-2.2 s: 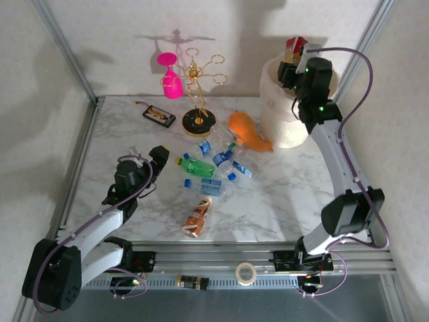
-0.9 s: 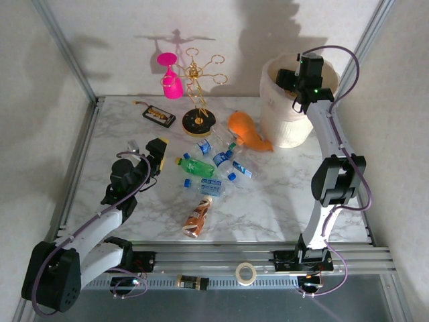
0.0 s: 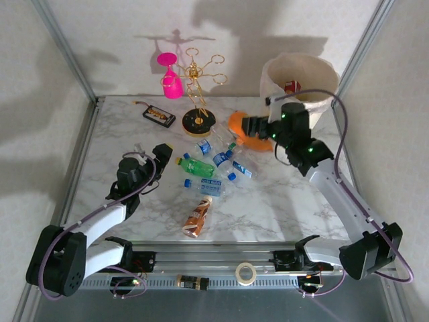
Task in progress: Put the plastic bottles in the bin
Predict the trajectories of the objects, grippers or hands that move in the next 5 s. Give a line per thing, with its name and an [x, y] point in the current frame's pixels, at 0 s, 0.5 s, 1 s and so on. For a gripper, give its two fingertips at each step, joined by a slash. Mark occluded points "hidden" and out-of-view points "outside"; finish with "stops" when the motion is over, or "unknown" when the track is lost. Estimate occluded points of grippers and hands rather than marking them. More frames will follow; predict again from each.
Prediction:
clear bottle with blue cap: [243, 165] [243, 165] [243, 165] [243, 165] [245, 158] [263, 123] [281, 89] [295, 63] [297, 68] [298, 71] hidden
robot's left gripper: [168, 160]/[175, 148] [168, 173]/[176, 161] [166, 179]/[174, 167] [164, 180]/[173, 168] [164, 180]/[173, 168] [166, 178]/[175, 166] [175, 171]/[188, 162] [175, 174]/[190, 166] [177, 173]/[192, 167] [176, 175]/[192, 169] [177, 176]/[194, 172]
robot's right gripper: [245, 117]/[266, 113] [233, 167]/[251, 160] [235, 167]/[251, 157] [240, 171]/[252, 162] [241, 169]/[250, 163] [237, 155]/[245, 150] [254, 124]/[264, 121] [292, 67]/[303, 68] [295, 68]/[305, 70] [290, 75]/[305, 79] [285, 60]/[311, 66]

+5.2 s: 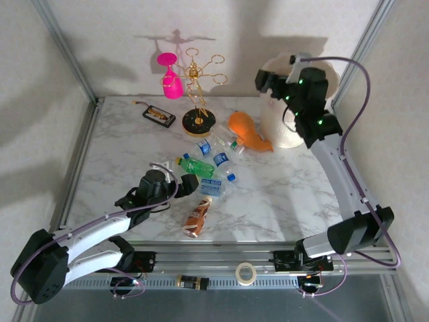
brown coffee bottle: [197, 217] [197, 217] [197, 217] [196, 212] [196, 188] [198, 167] [203, 160] [208, 152] [222, 140] [260, 108] [294, 79]
robot's left gripper: [182, 181]/[199, 179] [186, 208]/[204, 210] [187, 221]/[205, 226] [189, 221]/[201, 225] [192, 200]/[203, 204] [201, 164]/[212, 167] [211, 162]/[222, 166] [207, 160]/[225, 167] [189, 156]/[208, 160] [153, 160]/[170, 152] [163, 170]/[178, 162]
robot's right gripper: [262, 70]/[288, 72] [226, 124]/[249, 121] [231, 133]/[252, 132] [231, 132]/[252, 132] [227, 130]/[247, 129] [209, 141]/[222, 137] [206, 140]/[212, 138] [206, 140]/[210, 138] [215, 131]/[221, 130] [259, 89]/[267, 89] [308, 51]/[316, 54]

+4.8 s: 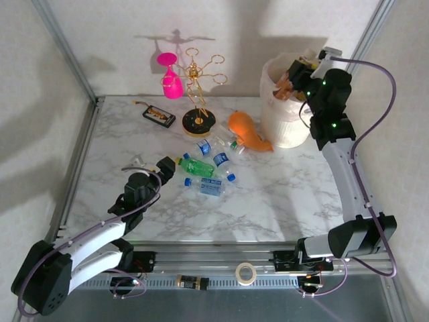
brown coffee bottle: [293, 78] [295, 81] [295, 85] [289, 91] stops
water bottle with light blue label: [208, 187] [208, 187] [208, 187] [208, 187] [208, 187] [208, 187] [208, 187] [208, 188] [207, 191] [206, 192] [200, 189]
robot's left gripper: [158, 167]/[173, 158] [165, 171]/[180, 163] [164, 173]/[179, 165] [164, 173]/[179, 165] [164, 163]/[179, 155] [156, 161]/[170, 150] [150, 163]/[163, 150] [147, 164]/[159, 151] stops
robot's right gripper: [296, 59]/[305, 61] [305, 57]/[313, 60] [296, 68]/[307, 72] [297, 59]/[314, 63] [265, 79]/[283, 78] [209, 143]/[224, 135] [195, 183]/[208, 171] [196, 185]/[209, 169] [198, 197]/[209, 181] [203, 197]/[210, 186] [196, 194]/[203, 184]

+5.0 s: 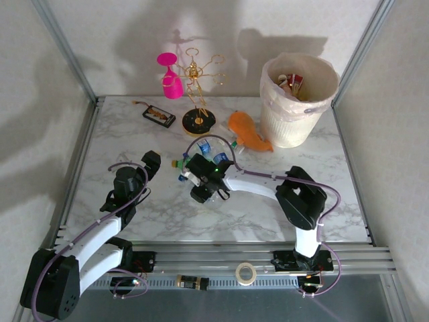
water bottle with light blue label: [200, 189] [200, 138] [237, 113] [275, 89] [305, 74] [306, 91] stops
robot's left gripper: [147, 166]/[159, 153] [150, 165]/[162, 154] [160, 165]/[173, 157] [174, 170]/[189, 164] [174, 171]/[189, 164] [173, 170]/[187, 162] [179, 179]/[191, 167] [189, 178]/[201, 162] [192, 176]/[204, 159] [191, 174]/[200, 161] [190, 172]/[196, 162]
robot's right gripper: [196, 194]/[203, 184] [195, 145]/[203, 138] [256, 79]/[268, 78] [301, 57]/[313, 60] [293, 67]/[310, 73] [288, 55]/[313, 61] [238, 108]/[261, 106] [224, 135]/[246, 132] [229, 143]/[250, 140] [226, 149]/[246, 144] [210, 160]/[228, 151]

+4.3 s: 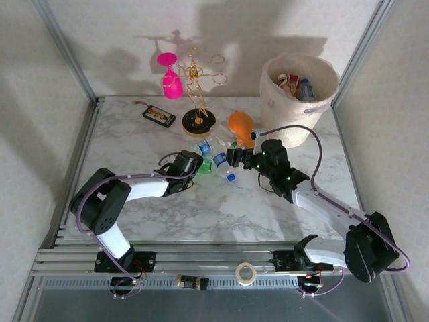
green bottle with yellow cap: [193, 165] [191, 161] [189, 157] [192, 154] [190, 155] [197, 149] [235, 117] [274, 85] [304, 61] [303, 70] [302, 81]
robot's left gripper: [191, 176]/[202, 160] [191, 173]/[198, 163] [188, 167]/[195, 158] [194, 158]/[200, 151] [192, 161]/[198, 155] [193, 163]/[200, 153] [174, 153]/[182, 141] [171, 162]/[179, 148] [181, 170]/[192, 158] stops
robot's right gripper: [229, 148]/[249, 145] [217, 156]/[237, 149] [204, 168]/[220, 157] [197, 169]/[211, 158] [193, 169]/[202, 161] [193, 167]/[201, 160] [206, 154]/[216, 148] [255, 109]/[269, 107] [298, 68]/[314, 69] [296, 75]/[310, 78] [292, 72]/[314, 76]

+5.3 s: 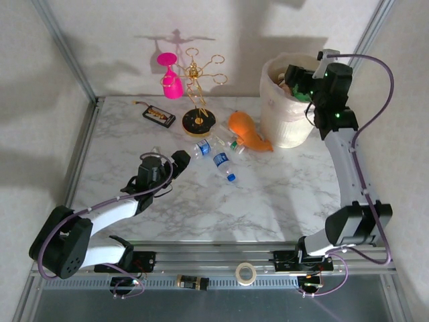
water bottle with dark blue label: [203, 147] [203, 147] [203, 147] [200, 144] [200, 145] [210, 148] [220, 150] [226, 151] [235, 144] [274, 92] [292, 80]
robot's left gripper: [179, 167]/[192, 156] [181, 148]/[199, 142] [188, 151]/[207, 151] [190, 150]/[207, 152] [195, 153]/[206, 154] [204, 160]/[214, 162] [218, 159]/[226, 162] [220, 161]/[232, 167] [206, 152]/[223, 158] [186, 153]/[203, 151] [177, 155]/[195, 152]
robot's right gripper: [292, 65]/[316, 69] [248, 105]/[270, 103] [236, 135]/[256, 133] [237, 141]/[257, 140] [234, 141]/[253, 140] [221, 143]/[237, 142] [217, 140]/[229, 141] [219, 140]/[226, 141] [227, 137]/[235, 137] [271, 78]/[281, 79] [308, 52]/[318, 56]

